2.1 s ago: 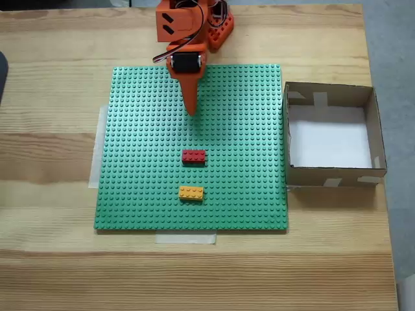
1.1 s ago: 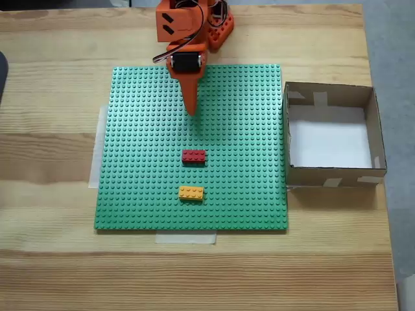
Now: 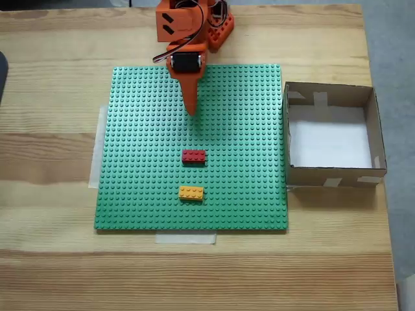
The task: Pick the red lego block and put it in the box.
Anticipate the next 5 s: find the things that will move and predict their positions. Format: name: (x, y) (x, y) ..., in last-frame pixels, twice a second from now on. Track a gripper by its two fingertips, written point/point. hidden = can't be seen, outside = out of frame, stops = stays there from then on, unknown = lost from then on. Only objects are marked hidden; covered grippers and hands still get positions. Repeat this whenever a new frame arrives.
gripper: (191, 119)/(191, 119) (191, 119)/(191, 119) (191, 119)/(191, 119) (191, 119)/(191, 119) (191, 119)/(191, 119) (191, 119)/(191, 119) (191, 119)/(191, 119) (191, 119)/(191, 119) (193, 117)/(193, 117) (191, 95)/(191, 95) (183, 85)/(183, 85)

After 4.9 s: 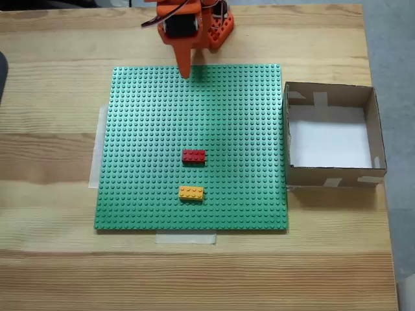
gripper: (187, 81)/(187, 81) (187, 111)/(187, 111) (186, 118)/(186, 118) (190, 127)/(190, 127) (186, 134)/(186, 134) (183, 140)/(183, 140) (184, 147)/(184, 147) (191, 151)/(191, 151) (197, 153)/(197, 153) (191, 157)/(191, 162) (190, 158)/(189, 165)

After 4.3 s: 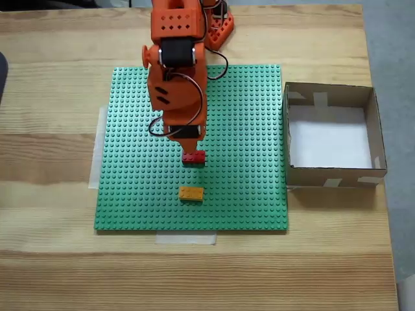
gripper: (194, 156)/(194, 156) (190, 158)/(188, 165) (190, 156)/(188, 164) (189, 151)/(185, 164) (188, 151)/(182, 170) (188, 152)/(183, 172) (188, 153)/(183, 172) stops

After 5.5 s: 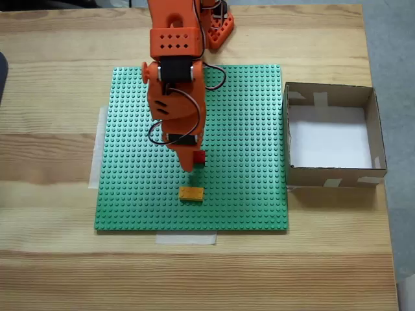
red lego block: (193, 156) (194, 155) (193, 154) (189, 148) (186, 135) (216, 117) (252, 97) (277, 88) (299, 82) (310, 89) (318, 103)
gripper: (194, 156)/(190, 173) (194, 156)/(190, 172) (194, 157)/(192, 164) (190, 152)/(188, 159) (186, 137)/(184, 144) (216, 118)/(216, 124) (250, 99)/(252, 104) (277, 92)/(281, 96) (297, 84)/(302, 87) (308, 92)/(313, 95) (315, 103)/(321, 107)

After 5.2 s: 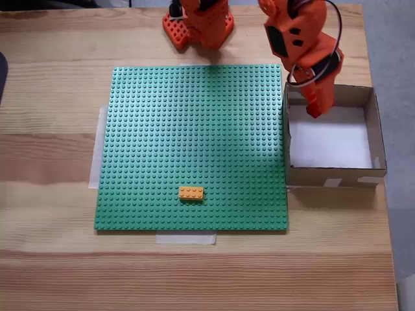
red lego block: (320, 107) (327, 113) (327, 128) (330, 144) (331, 148) stops
gripper: (318, 107)/(323, 111) (327, 115)/(333, 119) (330, 129)/(335, 134) (327, 133)/(343, 152) (333, 110)/(353, 127) (238, 117)/(238, 117) (195, 126)/(195, 126) (185, 122)/(185, 122) (184, 118)/(184, 118) (186, 122)/(186, 122) (189, 123)/(189, 123)

